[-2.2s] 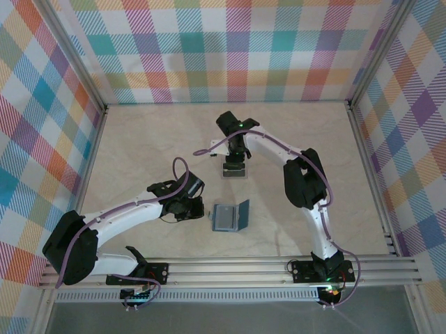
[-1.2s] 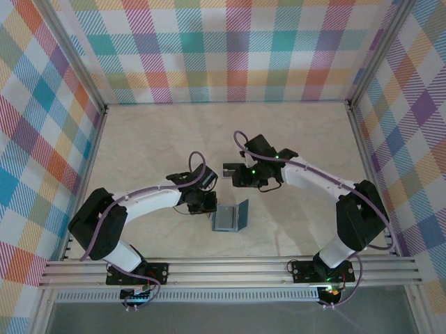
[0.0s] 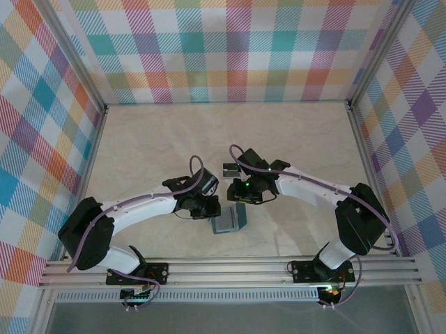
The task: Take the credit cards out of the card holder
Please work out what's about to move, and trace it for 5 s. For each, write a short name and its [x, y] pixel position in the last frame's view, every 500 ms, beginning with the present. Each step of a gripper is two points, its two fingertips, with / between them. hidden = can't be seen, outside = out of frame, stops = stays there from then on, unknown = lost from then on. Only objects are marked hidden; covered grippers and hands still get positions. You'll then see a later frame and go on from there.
blue card holder: [229, 219] [229, 219] [229, 219] [229, 219] [230, 218] [233, 218] [236, 218] stops
gold card with black stripe: hidden hidden hidden hidden hidden [226, 218] [229, 218] [233, 218] stops
robot's left gripper: [216, 214]/[218, 214] [207, 220]/[209, 220] [205, 217]/[208, 216] [206, 219]/[207, 218] [207, 219]/[208, 219] [207, 219]/[208, 219] [209, 218]/[210, 218] [208, 218]/[210, 218] [207, 215]/[208, 215] [219, 209]/[220, 209] [225, 215]/[226, 215]
robot's right gripper: [230, 199]/[237, 200] [230, 200]/[237, 202] [220, 205]/[227, 205] [217, 212]/[221, 212] [217, 217]/[222, 217] [221, 217]/[231, 217] [233, 216]/[246, 214] [244, 217]/[256, 215] [247, 217]/[260, 215] [246, 215]/[259, 214] [246, 208]/[255, 208]

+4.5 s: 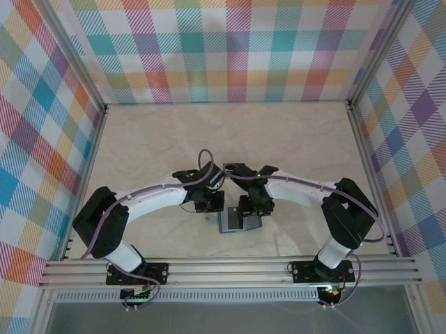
gold card with black stripe: [235, 219] [235, 219] [235, 219] [235, 219] [235, 219] [236, 218] [238, 218] [239, 217] [238, 216] [247, 215] [245, 196]
robot's right gripper: [246, 215]/[259, 214] [246, 208]/[255, 207] [243, 212]/[247, 212] [239, 210]/[243, 212] [241, 211]/[245, 212] [238, 212]/[242, 214] [240, 213]/[240, 213] [243, 211]/[245, 211] [243, 210]/[243, 210] [251, 207]/[251, 207] [248, 189]/[248, 189]

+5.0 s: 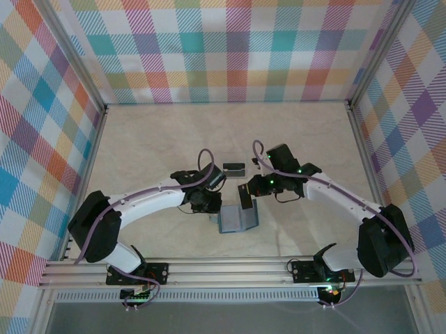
gold card with black stripe: [245, 196] [242, 170] [236, 159] [235, 159] [234, 161] stops
robot's left gripper: [213, 208]/[216, 208] [202, 212]/[205, 212] [195, 216]/[198, 215] [193, 215]/[196, 215] [193, 216]/[196, 215] [193, 217]/[196, 217] [200, 209]/[203, 208] [219, 210]/[221, 210] [214, 219]/[215, 219] stops
robot's right gripper: [248, 190]/[248, 189] [241, 164]/[241, 164] [235, 155]/[235, 154] [231, 159]/[231, 159] [231, 159]/[231, 159] [230, 157]/[230, 152] [229, 144]/[232, 135] [236, 166]/[243, 164] [229, 184]/[234, 185] [224, 202]/[228, 203] [224, 213]/[226, 213]

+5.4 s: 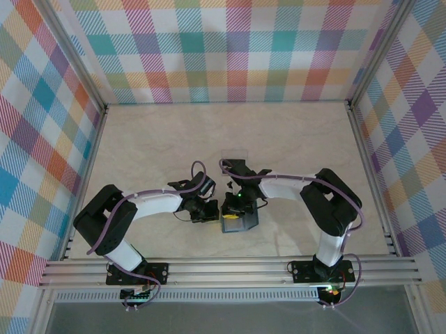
robot's left gripper: [216, 219]/[217, 219] [216, 219]/[217, 219] [216, 219]/[217, 219] [216, 219]/[217, 219] [216, 219]/[217, 219] [216, 219]/[217, 219] [215, 217]/[216, 217] [219, 211]/[220, 211] [225, 214]/[225, 214] stops
robot's right gripper: [224, 216]/[227, 217] [223, 215]/[231, 216] [230, 216]/[239, 216] [239, 214]/[250, 213] [250, 213]/[261, 211] [255, 215]/[266, 213] [250, 208]/[261, 207] [235, 208]/[242, 208] [238, 214]/[242, 215] stops

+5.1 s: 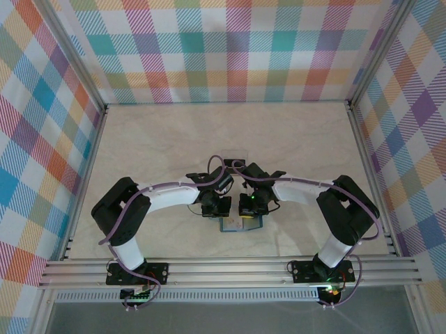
pale pink card: [234, 217] [235, 218] [235, 218] [235, 218] [235, 218] [235, 218] [237, 216] [237, 216] [237, 216] [246, 216] [250, 215]
robot's right gripper: [242, 215]/[243, 215] [242, 215]/[246, 216] [241, 215]/[245, 216] [240, 215]/[242, 216] [240, 215]/[242, 216] [241, 216]/[241, 216] [246, 215]/[246, 215] [241, 211]/[243, 212] [242, 212]/[243, 213] [251, 211]/[251, 211] [255, 209]/[255, 209]

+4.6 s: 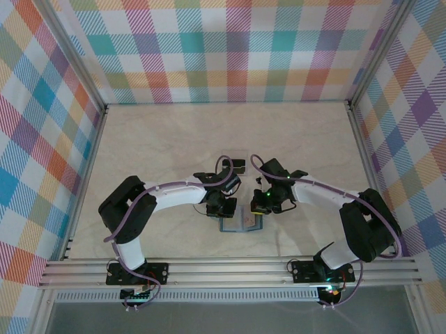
pale pink card: [248, 216] [250, 215] [247, 198] [243, 179] [239, 161] [237, 155] [235, 157] [234, 158] [234, 162] stops
robot's left gripper: [228, 216]/[229, 216] [227, 217]/[228, 217] [224, 213]/[225, 213] [208, 208]/[209, 208] [197, 209]/[198, 209] stops
robot's right gripper: [253, 211]/[253, 211] [254, 208]/[254, 208] [251, 194]/[251, 194] [246, 178]/[246, 178] [241, 158]/[241, 157] [239, 152]/[239, 151] [236, 147]/[237, 147] [235, 155]/[235, 155] [233, 157]/[233, 151] [231, 151]/[231, 144] [232, 156]/[233, 145]

